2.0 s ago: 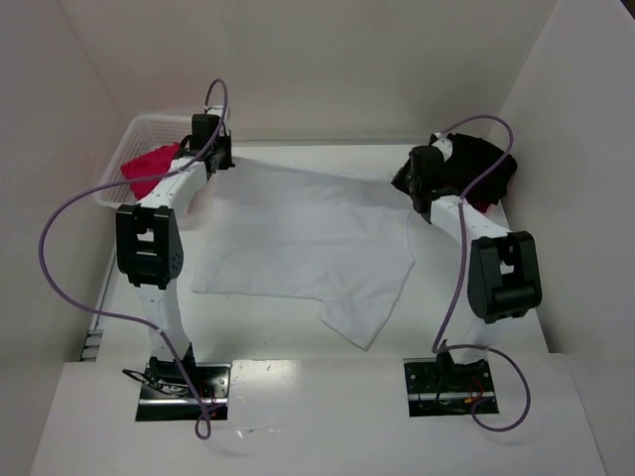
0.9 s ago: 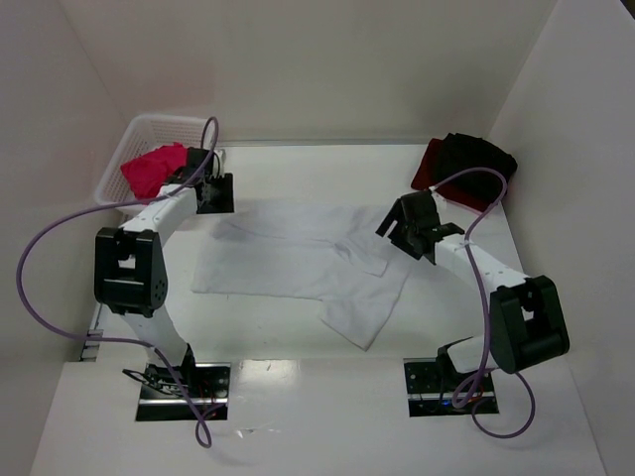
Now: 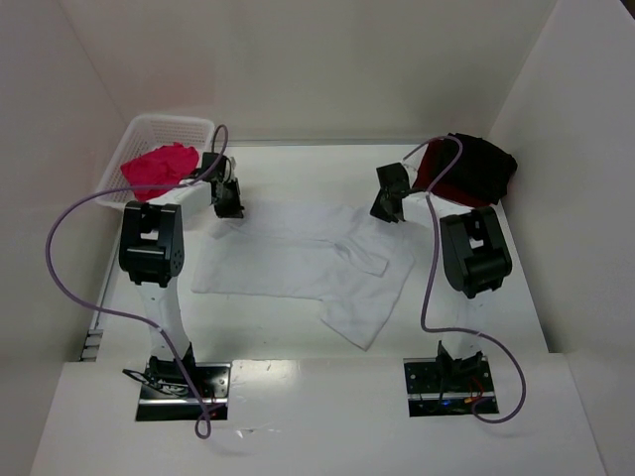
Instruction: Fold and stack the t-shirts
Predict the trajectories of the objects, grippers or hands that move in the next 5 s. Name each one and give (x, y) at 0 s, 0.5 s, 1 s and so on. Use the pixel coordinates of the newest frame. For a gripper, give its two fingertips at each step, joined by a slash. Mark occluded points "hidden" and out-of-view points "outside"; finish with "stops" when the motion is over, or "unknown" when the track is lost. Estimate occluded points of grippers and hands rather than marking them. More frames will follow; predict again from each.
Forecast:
white t-shirt: (313, 259) (311, 250) (311, 246) (311, 246) (311, 246) (312, 244) (318, 235) (321, 234) (327, 233) stops
robot's left gripper: (242, 216)/(242, 216) (240, 207)/(240, 207) (238, 205)/(238, 205) (230, 193)/(238, 190) (221, 196)/(231, 193) (218, 206)/(229, 203) (208, 215)/(222, 210) (212, 224)/(225, 219) (212, 224)/(225, 219) (211, 210)/(233, 202) (201, 226)/(229, 214)
robot's right gripper: (378, 215)/(378, 215) (376, 203)/(376, 203) (370, 178)/(370, 178) (379, 162)/(379, 162) (386, 203)/(386, 203) (378, 208)/(378, 208) (375, 193)/(375, 193) (379, 193)/(379, 193) (389, 194)/(389, 194) (384, 176)/(401, 182) (392, 212)/(419, 227)

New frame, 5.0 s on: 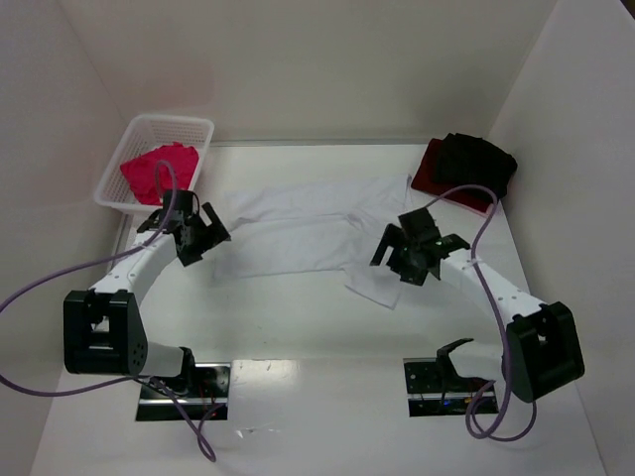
white t-shirt: (327, 233) (327, 233) (327, 233) (327, 233) (327, 233) (327, 232) (325, 230) (323, 217) (322, 209) stops
robot's left gripper: (202, 256)/(228, 238) (202, 269)/(226, 249) (200, 270)/(223, 250) (201, 269)/(223, 250) (207, 273)/(226, 257) (211, 277)/(221, 268) (216, 272)/(216, 272) (214, 212)/(214, 212) (220, 196)/(224, 193) (219, 184)/(239, 171) (262, 189)/(283, 182)
robot's right gripper: (373, 263)/(400, 277) (372, 292)/(397, 309) (379, 300)/(398, 315) (384, 300)/(391, 305) (389, 297)/(389, 297) (389, 291)/(389, 291) (390, 271)/(390, 271) (397, 211)/(397, 211) (387, 169)/(392, 171) (379, 164)/(397, 174) (360, 210)/(367, 213)

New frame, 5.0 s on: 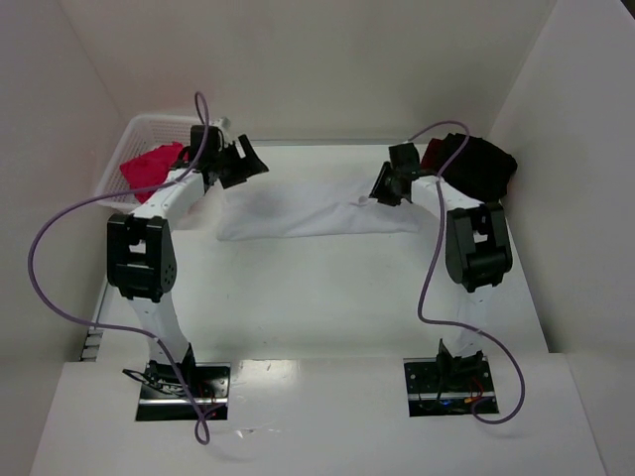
white t-shirt: (321, 208) (321, 208) (321, 208) (321, 208) (321, 208) (320, 215) (319, 228) (327, 245) (326, 249) (322, 248) (321, 248)
robot's left gripper: (246, 179)/(267, 169) (272, 205)/(292, 199) (262, 213)/(283, 206) (254, 201)/(278, 201) (244, 204)/(266, 217) (244, 212)/(269, 222) (258, 254)/(284, 261) (281, 290)/(308, 297) (308, 314)/(334, 322) (310, 312)/(337, 319) (284, 267)/(315, 269)
robot's right gripper: (370, 196)/(378, 200) (360, 205)/(367, 207) (353, 181)/(355, 182) (344, 158)/(363, 165) (368, 168)/(395, 182) (369, 192)/(396, 206) (365, 207)/(391, 219) (355, 196)/(381, 206) (323, 189)/(348, 196) (311, 177)/(337, 183) (337, 167)/(365, 176)

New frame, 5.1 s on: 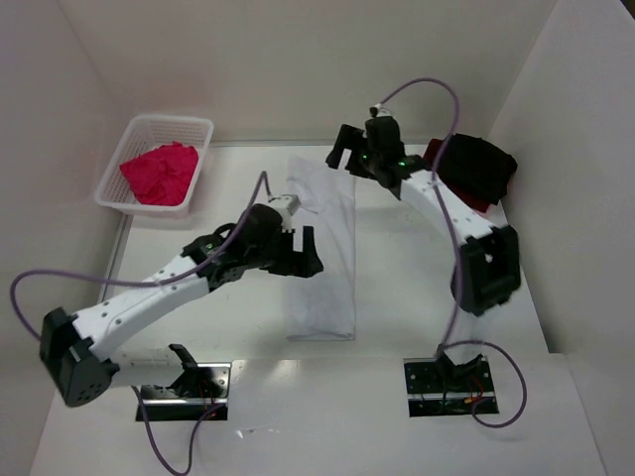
white t-shirt: (321, 248) (321, 248) (321, 248) (321, 248) (321, 248) (321, 246) (321, 222) (321, 214) stops
robot's left gripper: (293, 264)/(323, 268) (271, 302)/(301, 298) (272, 329)/(298, 324) (277, 334)/(298, 329) (288, 333)/(293, 332) (296, 316)/(296, 316) (290, 245)/(290, 245) (285, 217)/(293, 214) (282, 208)/(293, 203) (306, 240)/(306, 240) (300, 215)/(300, 215)
robot's right gripper: (328, 160)/(356, 168) (340, 301)/(366, 309) (341, 328)/(363, 338) (342, 327)/(358, 334) (342, 327)/(350, 330) (347, 320)/(347, 320) (355, 241)/(355, 241) (339, 207)/(353, 212) (360, 188)/(364, 190) (364, 217)/(364, 217) (360, 210)/(361, 210)

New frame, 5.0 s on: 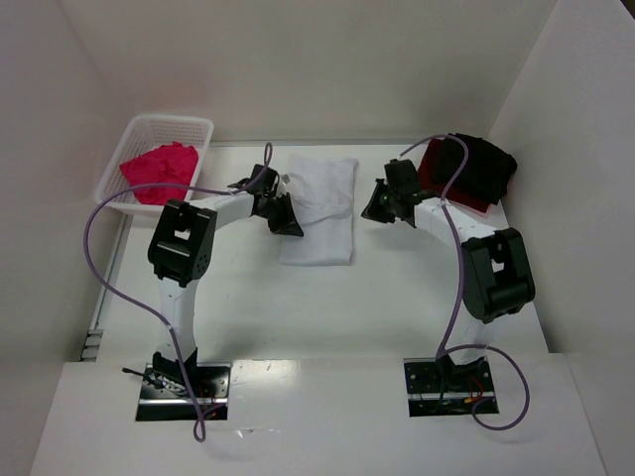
white t-shirt: (319, 212) (319, 212) (319, 212) (319, 212) (319, 212) (318, 216) (311, 233) (310, 220) (309, 208) (312, 203) (313, 202)
robot's left gripper: (302, 234)/(302, 234) (293, 203)/(301, 199) (269, 221)/(288, 211) (272, 257)/(286, 251) (279, 260)/(284, 258) (285, 267)/(285, 267) (283, 282)/(283, 282) (272, 226)/(272, 226) (276, 176)/(276, 176) (273, 163)/(292, 153) (258, 197)/(280, 187)
robot's right gripper: (363, 215)/(363, 215) (358, 209)/(364, 212) (344, 248)/(362, 254) (338, 257)/(350, 260) (342, 263)/(346, 264) (346, 265)/(346, 265) (341, 279)/(341, 279) (338, 225)/(338, 225) (336, 179)/(336, 179) (338, 171)/(359, 180) (334, 201)/(355, 209)

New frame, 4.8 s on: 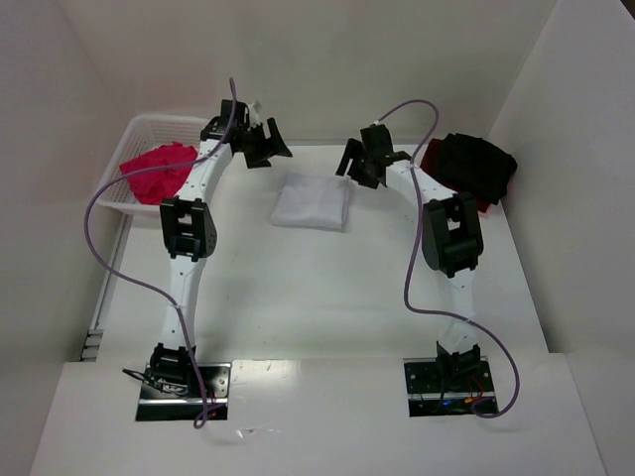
white t-shirt: (313, 202) (313, 202) (312, 202) (311, 200) (343, 166) (400, 147) (454, 139) (464, 151) (464, 157) stops
robot's left gripper: (272, 165)/(291, 155) (255, 196)/(277, 187) (250, 200)/(273, 191) (248, 201)/(272, 191) (247, 201)/(270, 192) (248, 193)/(271, 184) (255, 192)/(276, 183) (255, 186)/(276, 178) (230, 160)/(256, 151) (193, 183)/(223, 171) (200, 191)/(229, 179)
robot's right gripper: (337, 174)/(358, 182) (334, 203)/(354, 211) (333, 203)/(347, 209) (334, 202)/(334, 202) (352, 154)/(352, 154) (435, 134)/(435, 134) (485, 122)/(485, 122) (481, 132)/(508, 149) (492, 135)/(493, 136) (403, 181)/(429, 193) (403, 188)/(429, 201)

